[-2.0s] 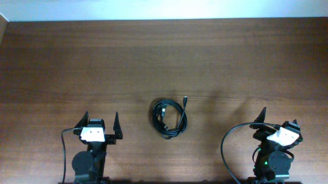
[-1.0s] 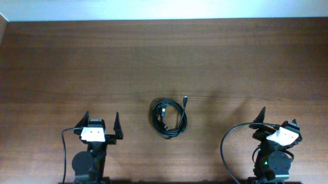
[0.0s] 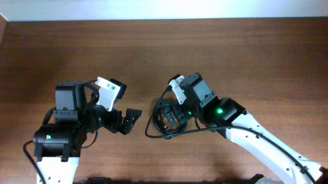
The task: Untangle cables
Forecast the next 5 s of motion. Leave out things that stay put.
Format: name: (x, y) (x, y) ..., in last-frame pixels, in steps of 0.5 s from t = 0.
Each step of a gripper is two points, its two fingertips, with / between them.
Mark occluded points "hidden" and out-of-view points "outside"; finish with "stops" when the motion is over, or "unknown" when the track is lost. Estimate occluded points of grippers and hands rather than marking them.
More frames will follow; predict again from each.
thick black cable: (170, 118) (170, 118) (170, 118) (170, 118) (167, 111) (162, 101) (156, 91) (160, 92) (194, 103) (197, 100) (199, 98)
thick black cable: (170, 119) (170, 119) (170, 119) (170, 119) (167, 112) (161, 102) (156, 92) (160, 93) (194, 104) (197, 100) (199, 99)
thin black cable: (170, 120) (170, 120) (170, 120) (170, 120) (167, 114) (162, 104) (156, 94) (160, 95) (194, 105) (195, 102) (198, 101)
robot's left gripper: (119, 100)/(141, 112) (114, 96)/(138, 108) (125, 100)/(144, 111) (157, 116)/(169, 126) (151, 112)/(164, 116) (160, 91)/(160, 91) (141, 81)/(142, 82) (145, 82)/(145, 83) (121, 79)/(148, 91) (165, 95)/(182, 115) (184, 99)/(189, 123)
robot's right gripper: (163, 111)/(184, 96) (180, 110)/(196, 103) (165, 84)/(185, 75) (222, 72)/(255, 72) (222, 77)/(254, 77) (232, 81)/(232, 81) (171, 119)/(181, 98) (168, 90)/(174, 83) (204, 80)/(205, 80) (204, 72)/(204, 72) (204, 72)/(204, 72)

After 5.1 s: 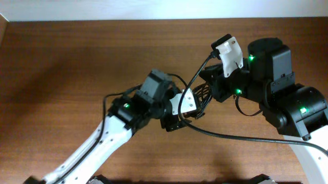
thick black cable: (200, 98) (198, 91) (188, 93) (188, 95) (188, 94) (187, 94) (180, 94) (179, 96) (194, 103) (192, 113) (189, 114)
thick black cable: (200, 99) (198, 93) (188, 94) (188, 95) (188, 95) (187, 94) (180, 95) (179, 97) (194, 103) (192, 113) (189, 115)
thin black cable: (199, 101) (196, 96) (187, 95) (187, 96) (186, 95) (186, 95) (179, 95) (179, 98) (193, 105) (192, 114) (191, 115)
robot's left gripper: (185, 100)/(190, 122) (194, 111)/(194, 111) (180, 110)/(180, 110) (180, 108)/(180, 108) (179, 109)/(179, 109) (178, 108)/(178, 109) (178, 108)/(178, 109) (155, 93)/(155, 94) (186, 112)/(186, 113) (179, 78)/(191, 105) (143, 86)/(160, 112)
robot's right gripper: (204, 71)/(204, 71) (210, 80)/(239, 67) (196, 82)/(223, 76) (199, 85)/(199, 85) (187, 64)/(209, 58) (185, 70)/(205, 65) (195, 81)/(195, 81) (246, 71)/(246, 71) (204, 75)/(220, 70) (203, 91)/(221, 87) (175, 142)/(185, 129)

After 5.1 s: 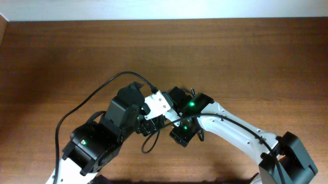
thick black cable: (189, 113) (189, 111) (189, 111) (189, 101) (190, 90) (191, 79) (192, 85) (192, 85) (191, 84) (191, 83) (192, 78)
thick black cable: (189, 114) (189, 112) (189, 112) (189, 103) (189, 93) (190, 83) (190, 86) (190, 86) (189, 86) (189, 85) (196, 99)
thin black cable: (191, 114) (191, 113) (191, 113) (189, 104) (187, 95) (186, 86) (170, 105) (170, 105) (170, 105) (170, 105) (174, 110)
robot's left gripper: (143, 87)/(160, 113) (143, 88)/(160, 114) (81, 78)/(113, 92) (85, 78)/(116, 92) (88, 78)/(119, 93) (91, 78)/(122, 94) (92, 78)/(123, 94) (107, 79)/(133, 96) stops
robot's right gripper: (178, 141)/(188, 129) (189, 132)/(197, 121) (192, 131)/(198, 123) (189, 130)/(196, 123) (192, 127)/(192, 127) (187, 59)/(188, 59) (189, 73)/(214, 60) (216, 78)/(233, 67) (207, 83)/(210, 81) (209, 85)/(212, 84) (212, 81)/(212, 81)

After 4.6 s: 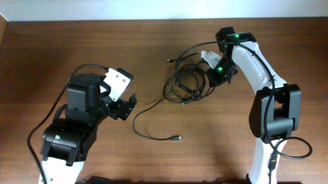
thick black cable: (191, 83) (192, 77) (195, 74) (205, 84) (266, 97) (273, 95) (272, 101) (272, 102) (272, 102) (272, 102) (280, 91)
thick black cable: (189, 85) (198, 103) (207, 118) (210, 126) (213, 124) (214, 123) (214, 123) (214, 123) (214, 123) (214, 123) (224, 116)
thin black cable: (170, 105) (175, 112) (182, 116) (194, 111) (196, 111) (197, 111) (197, 110) (197, 110) (197, 110) (197, 110) (203, 107)
robot's left gripper: (107, 78)/(133, 95) (107, 78)/(133, 95) (140, 84)/(158, 103) (165, 100)/(173, 123) (171, 111)/(177, 134) stops
robot's right gripper: (211, 85)/(214, 83) (210, 79)/(210, 79) (230, 66)/(230, 66) (238, 72)/(238, 72) outside outside (300, 64)/(321, 81) (298, 69)/(323, 85) (285, 83)/(307, 99) (282, 86)/(293, 91) (288, 82)/(288, 82)

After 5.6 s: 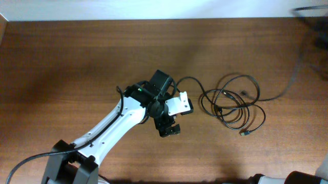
thick black cable: (292, 74) (305, 95) (319, 115) (307, 112) stops
thick black cable: (238, 105) (238, 105) (238, 105) (238, 105) (238, 105) (238, 105) (238, 104) (243, 100) (258, 85) (284, 84) (278, 46)
thin black cable: (211, 101) (211, 101) (211, 101) (211, 101) (211, 101) (211, 101) (211, 101) (209, 100) (206, 98) (220, 117) (235, 125)
robot's left gripper: (173, 110)/(179, 133) (172, 112)/(178, 134) (172, 111)/(178, 134) (172, 111)/(179, 133) (171, 113)/(178, 136) (171, 113)/(177, 135) (171, 113)/(177, 135) (171, 113)/(177, 135) (171, 113)/(178, 135) (183, 119)/(187, 141) (189, 115)/(192, 138)
robot's right gripper: (316, 21)/(316, 21) outside outside (314, 59)/outside (244, 79)/(266, 83) (216, 74)/(232, 91) (226, 90)/(232, 95) (230, 66)/(230, 66) (235, 39)/(235, 39) (290, 74)/(290, 74) outside

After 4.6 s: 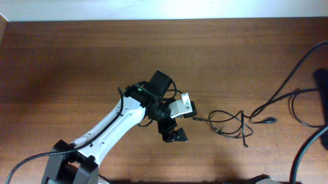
thick black cable: (292, 87) (274, 36) (266, 49) (281, 63) (292, 77) (295, 82) (295, 82) (295, 82) (296, 83) (303, 80) (319, 98)
thin black cable: (227, 126) (237, 124) stops
robot's left gripper: (182, 118)/(187, 140) (198, 116)/(200, 140) (215, 140)/(213, 164) (214, 143)/(211, 167) (213, 143)/(212, 167) (213, 143)/(212, 167) (213, 143)/(212, 167) stops
robot's right gripper: (312, 71)/(312, 71) outside outside outside outside (263, 52)/(286, 58) (241, 55)/(259, 67) (245, 63)/(258, 75) (255, 65)/(263, 70) (267, 62)/(267, 62) outside

